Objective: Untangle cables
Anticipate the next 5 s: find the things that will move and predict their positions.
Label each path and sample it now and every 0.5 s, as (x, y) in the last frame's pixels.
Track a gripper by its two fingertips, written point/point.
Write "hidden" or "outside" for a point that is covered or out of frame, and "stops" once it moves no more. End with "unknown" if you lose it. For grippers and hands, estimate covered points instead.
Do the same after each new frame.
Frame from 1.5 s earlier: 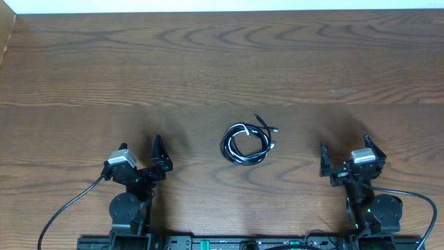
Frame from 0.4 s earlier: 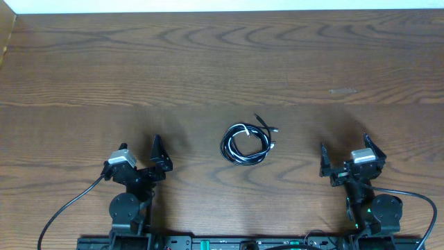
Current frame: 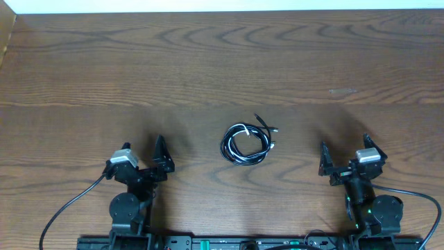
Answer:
white cable: (248, 142) (248, 142) (248, 142) (248, 142) (248, 142) (248, 142) (248, 142) (250, 144) (260, 115) (264, 111) (262, 108)
black cable bundle: (246, 143) (246, 143) (246, 143) (246, 143) (246, 143) (246, 143) (246, 143) (248, 145) (261, 115) (266, 110) (266, 106)
robot's left gripper: (128, 145)/(160, 139) (143, 130)/(176, 128) (186, 112)/(207, 112) (216, 138)/(237, 144) (219, 123)/(237, 129) (225, 118)/(241, 125) (228, 128)/(241, 138) (233, 139)/(235, 140) (244, 107)/(246, 108) (244, 102)/(246, 104) (234, 110)/(235, 111)
robot's right gripper: (323, 142)/(362, 135) (321, 122)/(360, 112) (296, 109)/(325, 104) (279, 124)/(306, 112) (279, 123)/(307, 111) (271, 128)/(298, 114) (272, 127)/(299, 113) (272, 127)/(299, 113) (270, 129)/(296, 116) (267, 117)/(268, 117) (313, 113)/(314, 113)

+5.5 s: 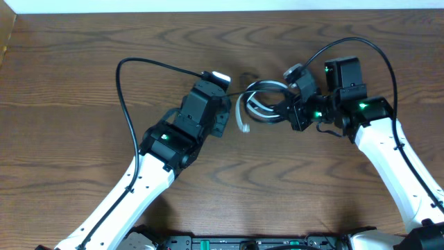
white cable: (259, 104) (253, 115) (251, 119) (261, 103) (255, 108) (257, 110) (260, 113) (224, 97) (221, 135) (216, 163) (215, 164)
black cable bundle: (265, 101) (255, 113) (251, 117) (264, 104) (258, 108) (258, 110) (260, 111) (221, 96) (220, 133) (218, 152) (217, 153)
robot's left gripper: (208, 99)/(221, 105) (206, 84)/(236, 95) (216, 85)/(245, 98) (222, 98)/(252, 114) (223, 93)/(252, 108) (245, 107)/(247, 108) (240, 114)/(241, 115) (189, 102)/(191, 103) (209, 98)/(235, 118) (165, 88)/(195, 93) (124, 106)/(153, 96)
robot's right gripper: (274, 108)/(275, 108) (261, 118)/(261, 118) (259, 121)/(260, 120) (273, 109)/(273, 108) (262, 113)/(262, 113) (276, 111)/(277, 110) (280, 112)/(280, 112) (319, 93)/(351, 103) (274, 105)/(302, 93) (252, 124)/(274, 106) (221, 156)/(230, 134)

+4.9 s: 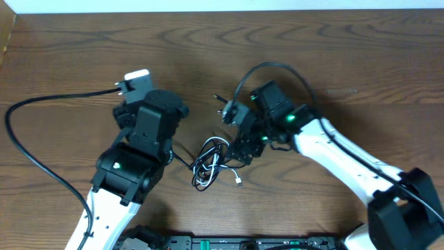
white cable: (216, 163) (213, 160) (226, 140) (266, 138) (259, 129) (245, 124) (239, 126) (241, 102) (244, 77) (239, 83) (241, 91)
black cable bundle: (218, 152) (216, 150) (230, 132) (272, 132) (263, 135) (249, 138) (247, 138) (248, 115) (241, 87) (235, 95) (241, 106)
robot's left gripper: (129, 102)/(158, 94) (123, 111)/(151, 100) (125, 112)/(153, 102) (130, 112)/(158, 103) (143, 112)/(171, 106) (156, 113)/(184, 111) (160, 113)/(188, 112) (161, 113)/(189, 112) (161, 114)/(189, 112) (202, 97)/(229, 110) (231, 92)/(237, 97)
robot's right gripper: (225, 154)/(238, 130) (211, 149)/(211, 149) (260, 82)/(260, 82) (285, 52)/(285, 52) (258, 82)/(270, 76) (252, 130)/(276, 120) (237, 131)/(250, 124) (250, 113)/(250, 113) (255, 70)/(255, 70) (242, 87)/(242, 87) (244, 97)/(244, 97)

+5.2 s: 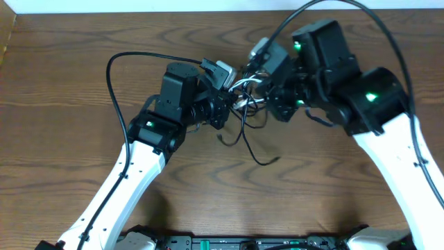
white cable: (244, 92) (221, 100) (229, 122) (245, 131) (245, 131) (245, 131) (245, 131) (245, 131) (245, 131) (245, 130) (251, 126)
black cable bundle: (246, 110) (211, 121) (221, 135) (234, 139) stops
robot's left gripper: (233, 94)/(236, 96) (207, 99)/(210, 100) (240, 92)/(243, 95) (244, 90)/(252, 102) (197, 100)/(210, 104) (194, 103)/(207, 107) (194, 105)/(206, 110) (193, 108)/(206, 112) stops
robot's right gripper: (260, 88)/(260, 88) (343, 59)/(343, 59) (320, 66)/(326, 64) (279, 93)/(302, 76) (251, 102)/(264, 97) (254, 99)/(265, 101) (247, 105)/(259, 111) (269, 111)/(282, 118) (256, 116)/(267, 122) (261, 115)/(261, 115) (272, 15)/(272, 15)

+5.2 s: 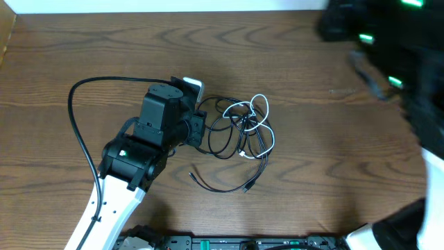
white cable: (253, 124) (253, 124) (253, 124) (251, 126) (256, 90) (291, 62) (272, 84) (275, 87) (299, 66) (315, 69) (336, 67)
black cable bundle: (235, 138) (235, 138) (235, 138) (235, 138) (236, 136) (256, 128) (269, 123) (276, 122) (273, 123) (258, 121) (235, 115)
robot's left gripper: (193, 110)/(205, 114) (190, 109)/(208, 115) (188, 110)/(209, 117) (188, 110)/(209, 118) (191, 112)/(211, 119) (206, 112)/(224, 119) (220, 109)/(236, 117) (236, 120)/(248, 133) (258, 115)/(268, 129) (243, 112)/(244, 113) (167, 111)/(168, 111)
robot's right gripper: outside (265, 71)/(297, 68) (246, 101)/(270, 98) (253, 109)/(253, 109) (253, 27)/(253, 27) outside (228, 64)/(228, 64) (225, 35)/(225, 35) (311, 7)/(311, 7) outside outside

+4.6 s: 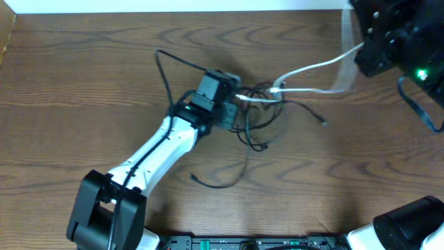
white cable: (318, 71) (340, 66) (384, 57) (434, 78) (441, 126) hidden hidden hidden (443, 125) stops
black cable bundle: (254, 121) (230, 113) (224, 111) (241, 119) (254, 128) (269, 141) (281, 153) (287, 163) (290, 169) stops
robot's left gripper: (226, 108)/(227, 108) (171, 111)/(172, 110) (217, 119)/(218, 119) (244, 133)/(245, 133) (258, 144)/(259, 145) (274, 135)/(276, 138) (266, 115)/(271, 133) (222, 113)/(235, 125) (212, 121)/(226, 132) stops
robot's right gripper: outside outside outside outside outside (411, 43)/(430, 67) (308, 64)/(331, 63) (280, 95)/(308, 92) (266, 152)/(297, 140) (283, 184)/(316, 171) (286, 184)/(294, 181)

